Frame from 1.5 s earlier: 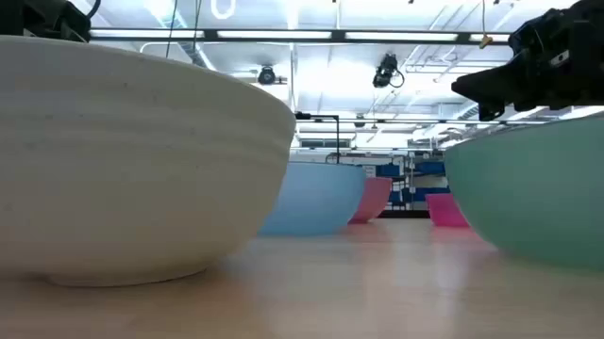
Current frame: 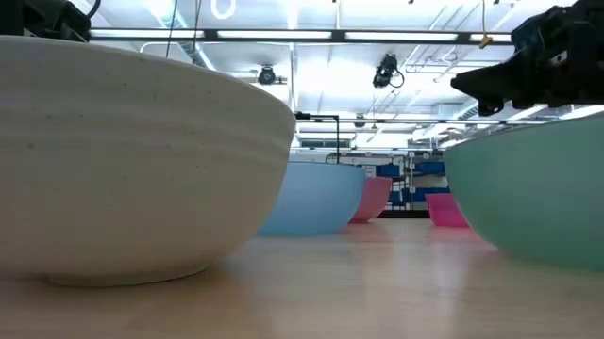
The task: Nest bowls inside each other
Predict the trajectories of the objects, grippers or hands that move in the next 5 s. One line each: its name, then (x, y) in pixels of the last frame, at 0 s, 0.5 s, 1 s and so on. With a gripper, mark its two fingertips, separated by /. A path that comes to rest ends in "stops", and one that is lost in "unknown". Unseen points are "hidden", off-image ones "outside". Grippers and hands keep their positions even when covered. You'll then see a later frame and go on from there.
green bowl: (593, 191) (593, 191) (593, 191) (593, 191) (593, 191) (593, 191) (593, 191) (593, 191) (581, 192) (364, 43) (311, 38)
robot's left gripper: (153, 67)/(143, 57) (148, 10)/outside (158, 12)/outside (153, 89)/(147, 80) (157, 91)/(146, 81) (150, 82)/(138, 72) (133, 68)/(119, 52) (131, 65)/(117, 50) (137, 61)/(124, 45) (171, 22)/(163, 6) (176, 6)/outside
robot's right gripper: (454, 80)/(451, 82) (461, 31)/(457, 35) (443, 8)/(441, 14) (487, 73)/(485, 78) (518, 93)/(516, 98) (518, 128)/(512, 137) (536, 156)/(516, 162) (526, 199)/(511, 196) (501, 171)/(501, 171) (345, 55)/(345, 55) (325, 87)/(325, 87)

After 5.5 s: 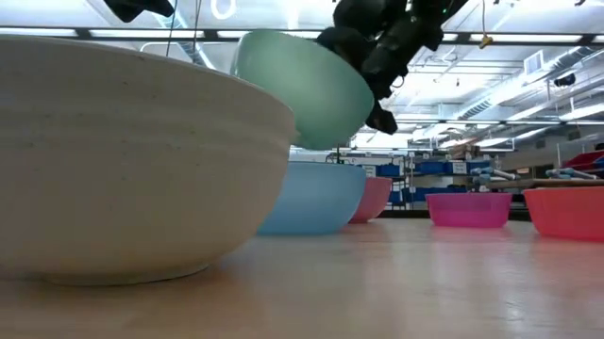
green bowl: (302, 90) (308, 128) (310, 163) (311, 178) stops
light blue bowl: (298, 199) (298, 199) (306, 199) stops
robot's left gripper: (176, 7)/outside (166, 21)/(159, 6) (165, 22)/(159, 6) (165, 22)/(159, 6) (164, 23)/(157, 7) (163, 24)/(155, 8) (157, 20)/(149, 4) (147, 34)/(139, 21) (168, 55)/(157, 55) (204, 119)/(195, 120) (211, 158)/(202, 158)
robot's right gripper: (326, 132)/(326, 132) (333, 153)/(333, 153) (332, 152)/(333, 153) (331, 150)/(337, 155) (338, 130)/(343, 135) (321, 116)/(324, 118) (322, 150)/(324, 151) (336, 83)/(337, 84) outside outside outside

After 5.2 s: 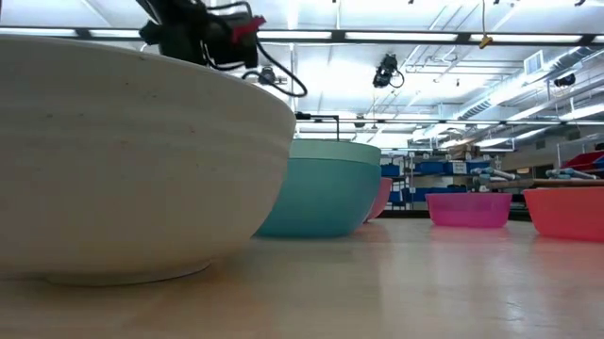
orange bowl: hidden hidden hidden (297, 47) (300, 108) (306, 128) hidden hidden hidden hidden hidden
robot's left gripper: (210, 173)/(202, 175) (214, 188)/(211, 189) (228, 135)/(227, 135) (274, 18)/(274, 18) (261, 100)/(261, 100) (269, 100)/(266, 99) (260, 96)/(254, 93) (121, 33)/(113, 27) (49, 31)/(40, 26) outside outside

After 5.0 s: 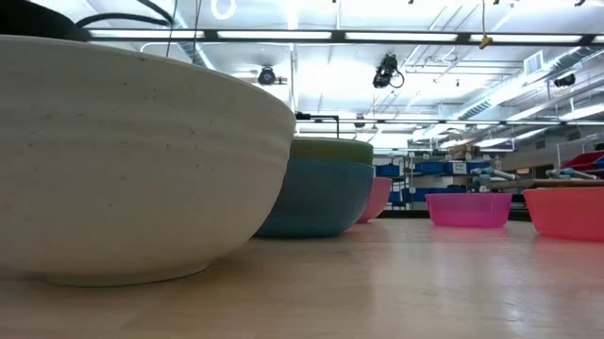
robot's left gripper: outside outside outside outside outside outside outside outside outside (0, 149)/outside (7, 165)/outside

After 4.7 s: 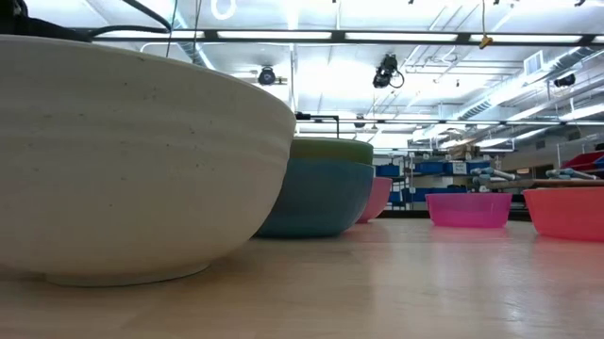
dark grey bowl: hidden hidden hidden hidden (151, 28) (268, 59) (293, 134) (294, 157) stops
robot's left gripper: (4, 152)/outside (8, 171)/outside (7, 167)/(6, 167) (13, 135)/(12, 135) (194, 22)/(194, 22) (271, 75)/(271, 75) (270, 131)/(271, 130) (278, 102)/(282, 97) (193, 31)/(192, 26) outside outside
robot's right gripper: outside outside outside outside outside outside outside outside (390, 51)/(393, 53) (371, 106)/(369, 109) (365, 177)/(361, 174)

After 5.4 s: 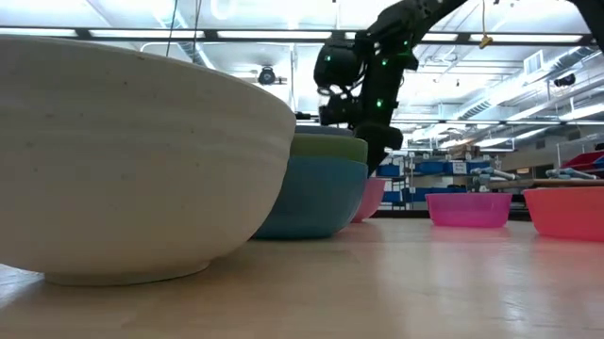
green bowl: (294, 177) (294, 177) (294, 177) (295, 177) (300, 177) (303, 177) (303, 177) (305, 176) stops
light blue bowl: (294, 198) (294, 198) (294, 198) (295, 198) (300, 198) (303, 198) (303, 198) (305, 197) stops
dark grey bowl: (294, 157) (294, 157) (294, 157) (297, 158) (304, 158) (307, 158) (307, 157) (310, 157) stops
light pink bowl: (346, 200) (325, 135) (305, 71) (297, 68) (300, 95) (300, 98) (300, 100) (304, 106) (309, 114) stops
robot's left gripper: outside outside outside outside (104, 84)/(100, 83) (99, 119)/(95, 122) (99, 120)/(95, 123) (103, 118)/(100, 121) (97, 120)/(93, 123) (84, 150)/(72, 155) (88, 159)/(75, 165)
robot's right gripper: (355, 188)/(353, 186) (351, 157)/(351, 157) outside (297, 45)/(297, 46) (318, 47)/(316, 64) (317, 32)/(315, 52) (311, 48)/(312, 61) (323, 84)/(323, 92) (338, 29)/(336, 45) outside outside

